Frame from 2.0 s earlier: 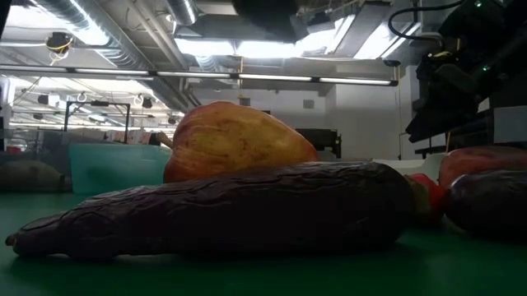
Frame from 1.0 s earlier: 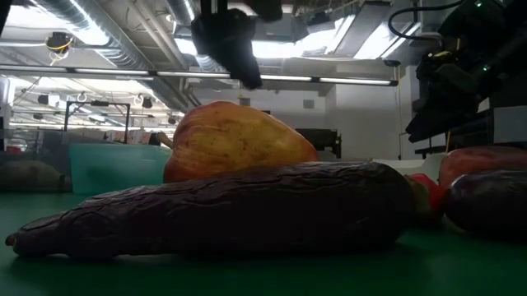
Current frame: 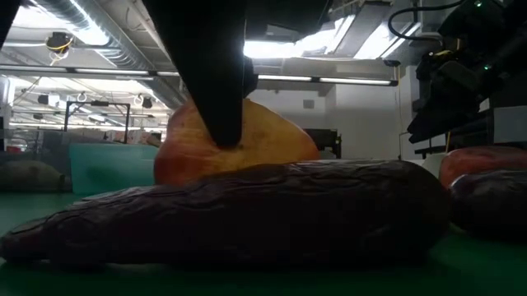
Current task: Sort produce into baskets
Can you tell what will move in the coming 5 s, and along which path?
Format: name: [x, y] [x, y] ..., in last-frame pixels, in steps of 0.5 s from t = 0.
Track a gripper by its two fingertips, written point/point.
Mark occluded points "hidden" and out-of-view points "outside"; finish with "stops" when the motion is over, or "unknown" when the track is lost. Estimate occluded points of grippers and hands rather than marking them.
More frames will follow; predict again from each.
yellow-red pear: [234, 153] [270, 136] [307, 118] [340, 105] [357, 108] [375, 111] hidden hidden hidden hidden hidden
robot's left gripper: [230, 164]/[224, 145] [250, 154]/[258, 132] [297, 94]/[308, 77] [341, 93]/[355, 94] [362, 96]/[383, 93] [368, 109]/[389, 100] [368, 119]/[389, 108] [365, 121]/[389, 109] [382, 110]/[401, 90] outside [421, 39]/[410, 31]
robot's right gripper: [409, 134]/[412, 144] [409, 134]/[412, 144] [396, 112]/[402, 124] [415, 59]/[426, 77] [423, 51]/[432, 71] [423, 51]/[432, 70] [423, 51]/[433, 70] [423, 51]/[431, 69] [423, 57]/[430, 74] [424, 53]/[426, 73] [425, 53]/[426, 76]

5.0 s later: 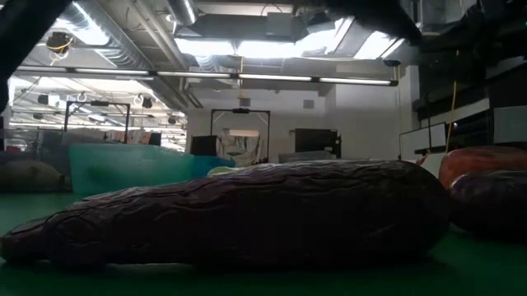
orange-red sweet potato: [492, 175] [492, 175] [492, 175] [492, 175] [492, 175] [492, 175] [496, 175] [499, 175] [493, 171] [466, 85] [426, 57]
robot's left gripper: [421, 39]/[410, 31] [479, 39]/[444, 44] [504, 62]/[461, 79] [516, 105]/[466, 125] [517, 133]/[463, 148] [516, 151]/[468, 160] [509, 155]/[479, 158] [509, 157]/[486, 157] [496, 148]/[480, 144] [456, 79]/[456, 61] [413, 50]/[410, 32]
robot's right gripper: [425, 53]/[426, 76] [427, 63]/[428, 86] [427, 63]/[428, 86] [427, 66]/[429, 89] [426, 66]/[429, 89] [426, 66]/[429, 89] [427, 67]/[429, 90] [427, 67]/[429, 90] [427, 68]/[430, 90] [425, 57]/[426, 79] [423, 53]/[427, 70]

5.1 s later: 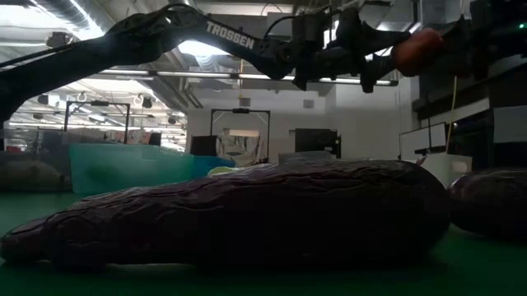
orange-red sweet potato: [418, 52] [410, 57] [389, 49] [385, 47] [381, 45] [379, 43] [381, 40] [387, 35] [389, 25] [391, 22] [395, 18]
robot's left gripper: [411, 51]/[408, 33] [400, 59]/[400, 43] [381, 50]/[382, 34] [376, 41]/[378, 26] [373, 48]/[374, 33] [370, 46]/[370, 30] [373, 44]/[374, 27] [377, 41]/[377, 23] [379, 28]/[379, 10] [383, 25]/[383, 7] [386, 21]/[386, 3]
robot's right gripper: [423, 54]/[427, 70] [437, 63]/[459, 75] [434, 47]/[448, 64] [431, 39]/[440, 58] [433, 21]/[437, 44] [430, 30]/[435, 52] [430, 29]/[435, 52] [426, 7]/[425, 32] outside/[417, 17] outside/[413, 11] outside/[414, 14]

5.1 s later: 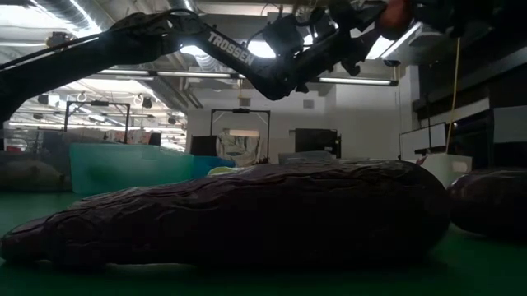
orange-red sweet potato: [395, 17] [396, 16] [396, 17] [396, 21] [400, 40] [407, 67] [418, 110] [405, 136] hidden hidden hidden
robot's left gripper: [386, 21]/[386, 2] [387, 20]/[387, 1] [386, 21]/[387, 3] [386, 28]/[387, 7] [378, 44]/[375, 21] [375, 89]/[373, 63] [389, 34]/[382, 3] [345, 9]/outside [306, 16]/outside [281, 75]/[286, 51] [235, 117]/[259, 102]
robot's right gripper: outside/[412, 13] [395, 1]/[402, 16] [397, 5]/[402, 16] [396, 9]/[402, 19] [396, 10]/[402, 20] [408, 66]/[424, 69] [408, 109]/[426, 109] [389, 140]/[408, 140] [378, 131]/[401, 134] [389, 41]/[383, 69] [409, 56]/[402, 83]

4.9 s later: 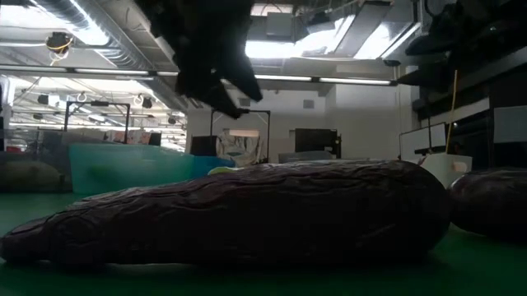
light green vegetable: [240, 184] [240, 184] [217, 184] [201, 183] [202, 179] [199, 135] [184, 89] [167, 115] [154, 135] stops
robot's left gripper: [239, 118]/[258, 101] [229, 160]/[263, 149] [225, 204]/[263, 207] [223, 214]/[260, 219] [233, 214]/[251, 216] [251, 164]/[266, 166] [183, 76]/[197, 78] [171, 121]/[187, 119] [169, 139]/[184, 136] [168, 141]/[183, 140] [179, 141]/[193, 139]

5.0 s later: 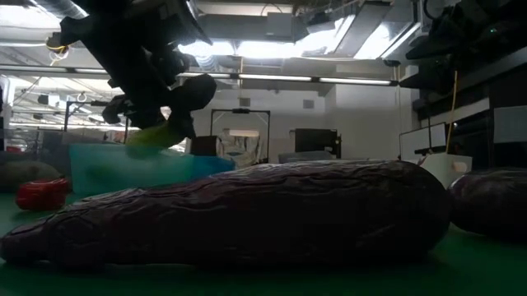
light green vegetable: [155, 139] [150, 152] [145, 165] [142, 176] stops
robot's left gripper: [179, 141]/[193, 139] [173, 139]/[200, 137] [198, 90]/[212, 73] [143, 90]/[138, 63] [92, 133]/[90, 123] [79, 178]/[85, 175] [73, 209]/[81, 209] [73, 210]/[79, 210] [76, 205]/[84, 202] [154, 131]/[168, 122] [234, 108]/[246, 106]

